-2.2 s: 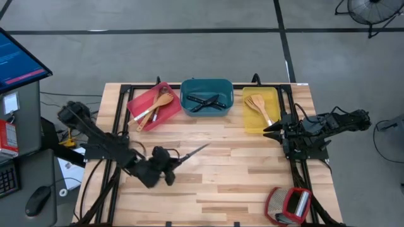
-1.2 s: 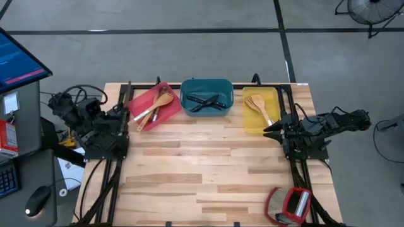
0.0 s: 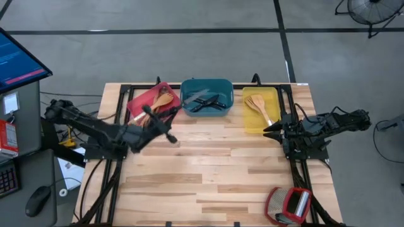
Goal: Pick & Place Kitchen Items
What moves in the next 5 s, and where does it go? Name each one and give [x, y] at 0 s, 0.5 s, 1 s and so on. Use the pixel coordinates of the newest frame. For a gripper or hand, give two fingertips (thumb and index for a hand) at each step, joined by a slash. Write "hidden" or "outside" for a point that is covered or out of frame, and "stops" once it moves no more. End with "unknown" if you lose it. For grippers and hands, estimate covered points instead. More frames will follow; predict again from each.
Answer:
black-handled knife: [189, 101] [196, 89] [204, 95] [207, 99] [207, 100] [208, 100] [208, 101] [208, 103] stops
robot's left gripper: [174, 107]/[176, 109] [184, 91]/[185, 93] [191, 97]/[191, 99] [198, 99]/[198, 100] [197, 100]/[197, 101] [198, 101]/[199, 102] [197, 101]/[198, 102] [197, 104]/[198, 105] [197, 103]/[199, 106] [195, 85]/[199, 92] [141, 89]/[141, 90]

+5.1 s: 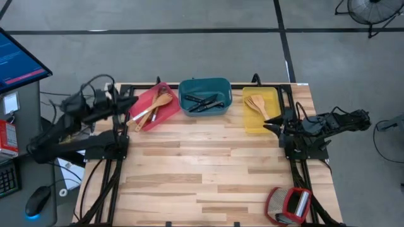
human hand: outside outside outside outside outside outside outside outside [24, 218]/[1, 212] [42, 208]/[19, 198] [49, 206]/[28, 196]
robot's left gripper: [139, 96]/[139, 96] [152, 110]/[152, 110] [157, 115]/[157, 115] [158, 119]/[158, 119] [157, 122]/[157, 122] [158, 130]/[158, 130] [158, 130]/[158, 130] [160, 131]/[160, 131] [160, 131]/[160, 131] [156, 128]/[156, 128] [156, 128]/[156, 128]
robot's right gripper: [263, 126]/[264, 122] [263, 124]/[265, 120] [266, 114]/[269, 111] [269, 106]/[270, 105] [278, 100]/[278, 100] [257, 117]/[257, 117] stops

